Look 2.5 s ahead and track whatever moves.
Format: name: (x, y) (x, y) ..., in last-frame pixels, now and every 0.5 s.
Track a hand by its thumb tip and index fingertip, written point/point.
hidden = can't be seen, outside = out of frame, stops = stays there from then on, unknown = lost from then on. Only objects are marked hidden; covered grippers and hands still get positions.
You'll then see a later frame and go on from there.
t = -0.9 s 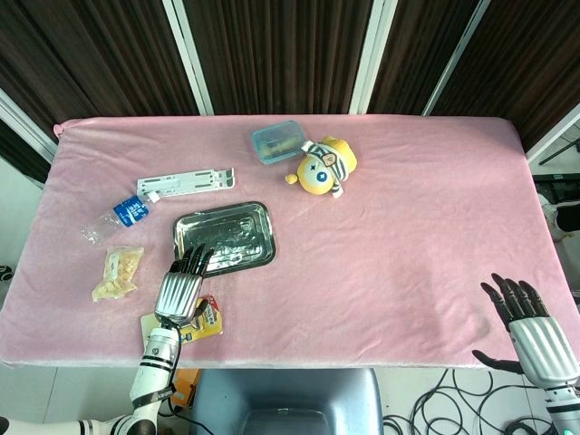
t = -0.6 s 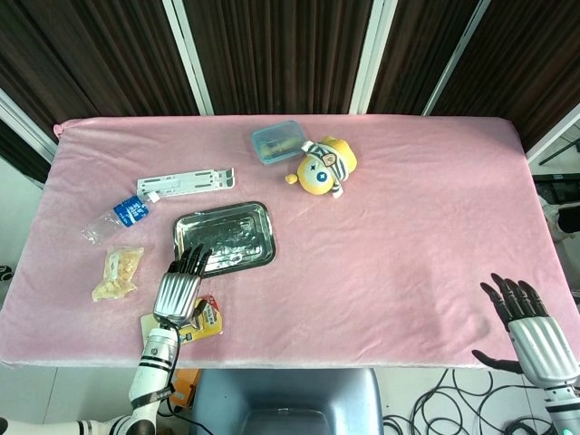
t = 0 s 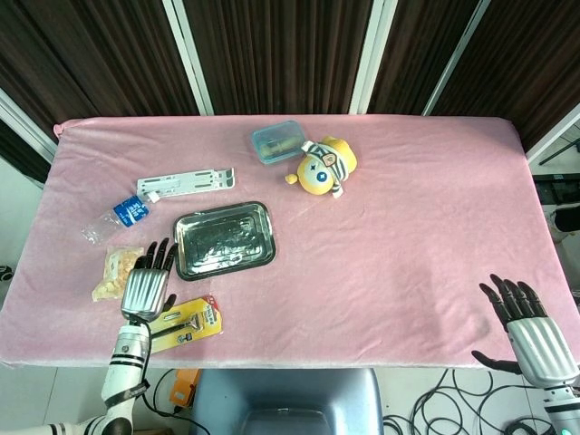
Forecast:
clear bag of yellow snacks: (118, 273) (118, 273) (119, 273) (149, 257) (189, 246) (221, 244)
left robot hand: (174, 295)/(176, 244) (139, 296)/(138, 246) (129, 291)/(125, 251) (159, 272)/(157, 236) (198, 258)/(199, 224) (229, 253)/(235, 219)

